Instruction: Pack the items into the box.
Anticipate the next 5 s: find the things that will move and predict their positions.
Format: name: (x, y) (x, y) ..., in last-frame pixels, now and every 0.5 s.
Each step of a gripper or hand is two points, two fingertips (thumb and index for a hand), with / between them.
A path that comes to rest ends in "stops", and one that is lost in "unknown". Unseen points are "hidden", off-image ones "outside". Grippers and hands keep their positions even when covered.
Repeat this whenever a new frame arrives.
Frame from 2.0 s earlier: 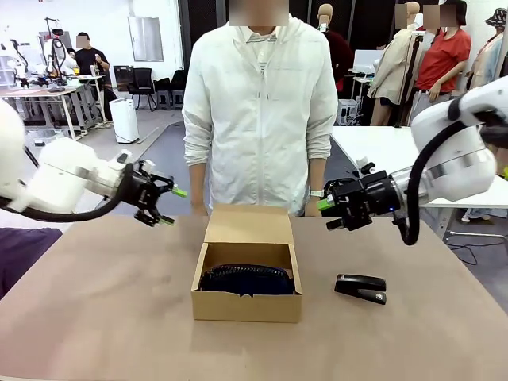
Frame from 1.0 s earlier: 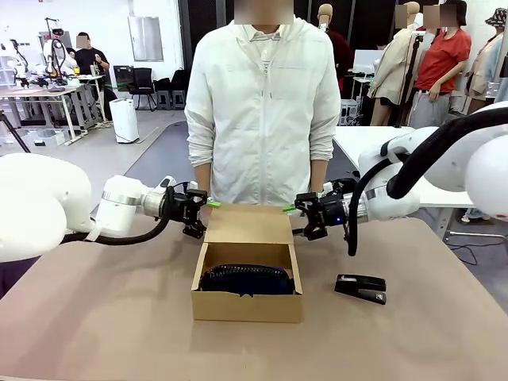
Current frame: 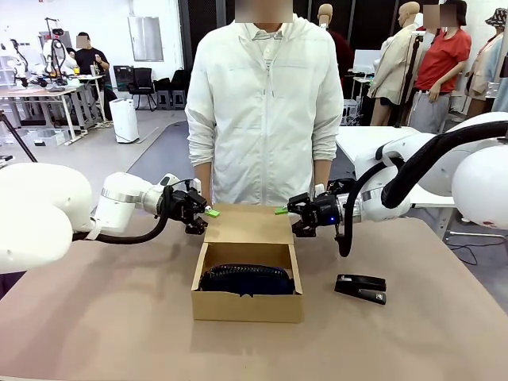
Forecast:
brown cardboard box with hinged lid: (248, 264) (248, 257) (248, 249) (248, 249) (248, 250) (248, 251) (248, 256) (248, 269) (247, 276) (247, 283) (247, 283)
robot's left gripper: (218, 217)/(218, 229) (219, 211)/(219, 219) (219, 205)/(219, 212) (219, 209)/(219, 215) (221, 206)/(220, 212) (219, 208)/(219, 210) (208, 221)/(212, 219) (213, 238)/(217, 234) (209, 258)/(216, 249) (189, 262)/(201, 244) (163, 238)/(165, 221)
robot's right gripper: (281, 228)/(277, 211) (281, 222)/(278, 207) (280, 220)/(278, 207) (280, 221)/(278, 209) (280, 222)/(278, 210) (280, 220)/(279, 214) (278, 219)/(279, 218) (276, 239)/(279, 246) (278, 246)/(282, 257) (301, 241)/(306, 257) (318, 220)/(322, 232)

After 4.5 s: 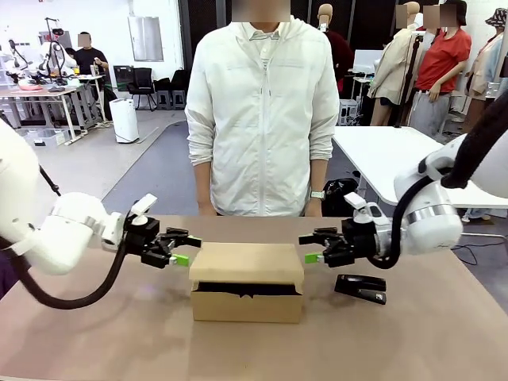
hand on the left: (215, 221)/(210, 231) (215, 221)/(210, 231) (216, 221)/(211, 230) (216, 221)/(211, 230) (220, 220)/(215, 230) (224, 219)/(219, 228) (227, 217)/(223, 225) (233, 205)/(229, 212) (226, 217)/(222, 227) (216, 264)/(212, 277) (213, 285)/(210, 299)
hand on the right: (305, 223)/(310, 233) (304, 222)/(309, 232) (304, 222)/(308, 231) (303, 221)/(307, 231) (305, 221)/(309, 231) (309, 221)/(313, 230) (309, 219)/(313, 227) (292, 206)/(294, 214) (271, 214)/(274, 226) (274, 263)/(278, 277) (280, 286)/(283, 299)
robot's left gripper: (189, 262)/(201, 244) (163, 238)/(165, 221) (219, 253)/(219, 232) (224, 265)/(227, 245) (201, 250)/(206, 234) (139, 229)/(145, 239) (130, 224)/(137, 237) stops
robot's right gripper: (301, 241)/(306, 257) (318, 220)/(322, 232) (276, 244)/(279, 263) (279, 258)/(284, 280) (298, 237)/(304, 248) (305, 230)/(312, 235) (305, 230)/(312, 235) (322, 233)/(326, 227) (377, 237)/(376, 215) (373, 245)/(372, 223) (373, 245)/(372, 222)

